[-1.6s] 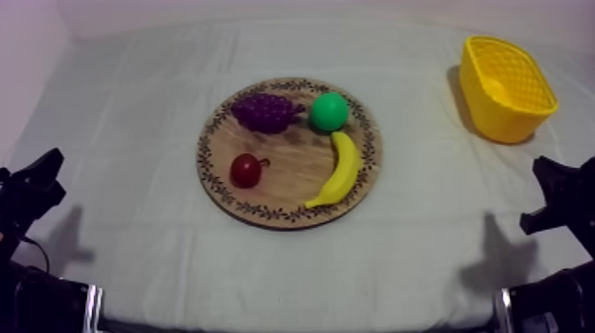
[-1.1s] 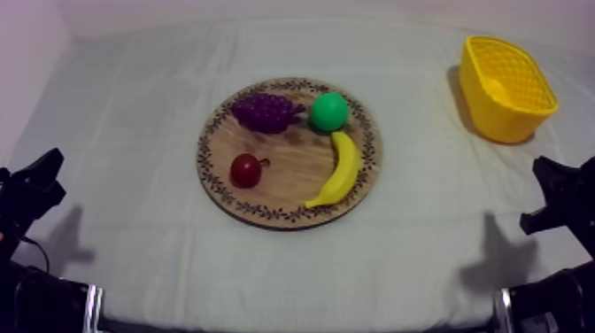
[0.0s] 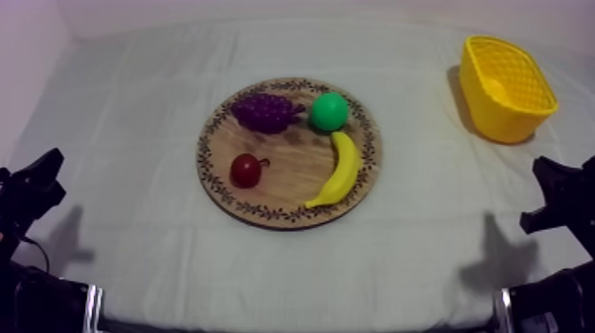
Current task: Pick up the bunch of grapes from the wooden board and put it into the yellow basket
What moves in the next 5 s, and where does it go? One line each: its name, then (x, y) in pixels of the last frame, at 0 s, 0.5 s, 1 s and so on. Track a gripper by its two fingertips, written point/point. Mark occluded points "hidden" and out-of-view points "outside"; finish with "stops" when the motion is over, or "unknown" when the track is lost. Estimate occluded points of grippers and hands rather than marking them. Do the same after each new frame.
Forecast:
robot's right gripper: (542, 170)/(543, 170) (541, 174)/(542, 174) (544, 166)/(544, 165) (556, 111)/(556, 110) (524, 24)/(524, 24) outside outside (320, 30)/(321, 29) (319, 44)/(319, 43) (312, 53)/(325, 30) (307, 67)/(327, 29)

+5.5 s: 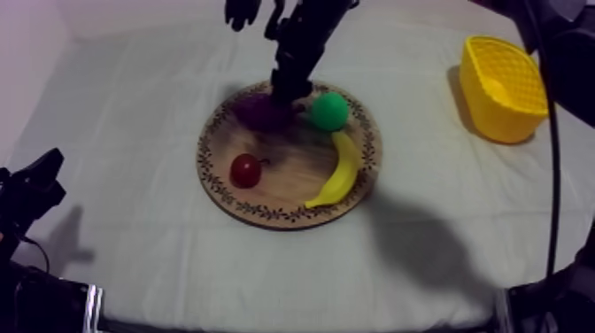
purple bunch of grapes: (266, 113) (266, 113) (266, 112) (275, 97) (319, 27) hidden hidden (525, 28) (517, 73) (502, 99) (501, 99)
robot's right gripper: (286, 99)/(304, 58) (272, 117)/(290, 79) (273, 134)/(286, 100) (279, 117)/(291, 87) (320, 53)/(336, 24) (393, 1)/outside outside (513, 28)/(545, 27) (509, 74)/(541, 72) (502, 64)/(541, 58) (523, 52)/(566, 47)

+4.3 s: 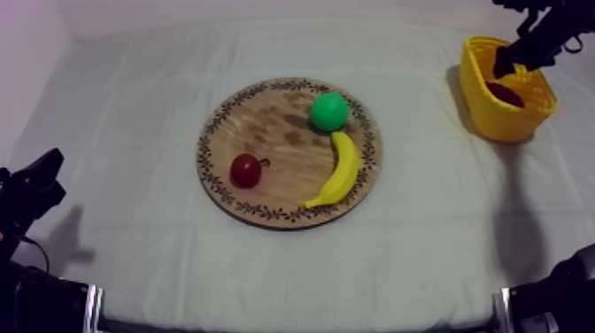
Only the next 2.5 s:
robot's right gripper: (497, 75)/(535, 70) (514, 52)/(556, 46) (545, 65)/(585, 62) (557, 111)/(591, 106) (551, 155)/(569, 151) (553, 158)/(554, 158)

